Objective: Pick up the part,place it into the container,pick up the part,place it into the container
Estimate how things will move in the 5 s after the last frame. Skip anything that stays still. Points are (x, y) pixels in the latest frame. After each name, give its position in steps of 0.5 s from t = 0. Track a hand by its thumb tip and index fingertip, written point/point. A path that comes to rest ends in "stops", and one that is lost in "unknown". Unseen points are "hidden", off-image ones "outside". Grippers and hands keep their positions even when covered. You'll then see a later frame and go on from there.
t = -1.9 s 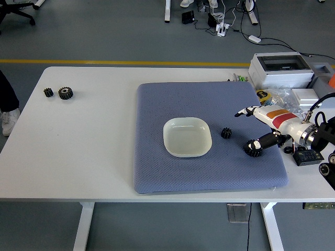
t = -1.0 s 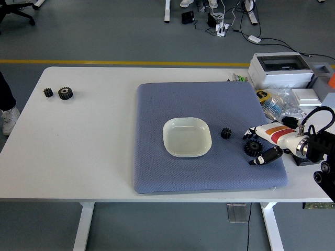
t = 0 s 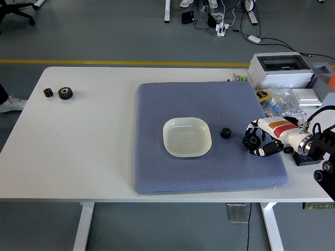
large black gear: (252, 142) (232, 132) (203, 134) (192, 132) (194, 142) (195, 145) stops
white and black robot hand: (250, 152)/(245, 136) (231, 142)/(227, 124) (202, 144)/(197, 128) (192, 142)/(187, 126) (190, 144)/(175, 111) (214, 136)/(206, 107) (227, 136)/(225, 113) (224, 141)/(224, 122) (222, 142)/(223, 124) (222, 141)/(225, 128) (224, 139)/(228, 128)

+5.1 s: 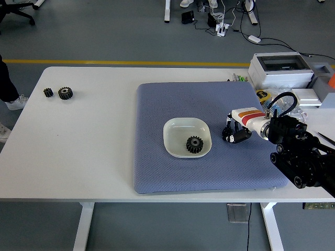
small black gear: (227, 133) (226, 129) (209, 120) (192, 133) (197, 139) stops
white and black robot hand: (224, 139)/(228, 128) (223, 134)/(227, 124) (206, 127)/(210, 115) (191, 141)/(191, 128) (197, 147)/(197, 134) (193, 146)/(196, 133) (190, 141)/(191, 123) (198, 122)/(199, 96) (229, 103)/(235, 75) (279, 92)/(282, 81) (332, 76)/(314, 75)

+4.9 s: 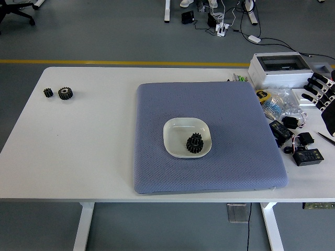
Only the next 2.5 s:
white and black robot hand: (332, 74)/(314, 74) (334, 83)/(318, 77) (334, 88)/(320, 79) (332, 86)/(317, 82) (323, 94)/(307, 92) (307, 100)/(290, 99)

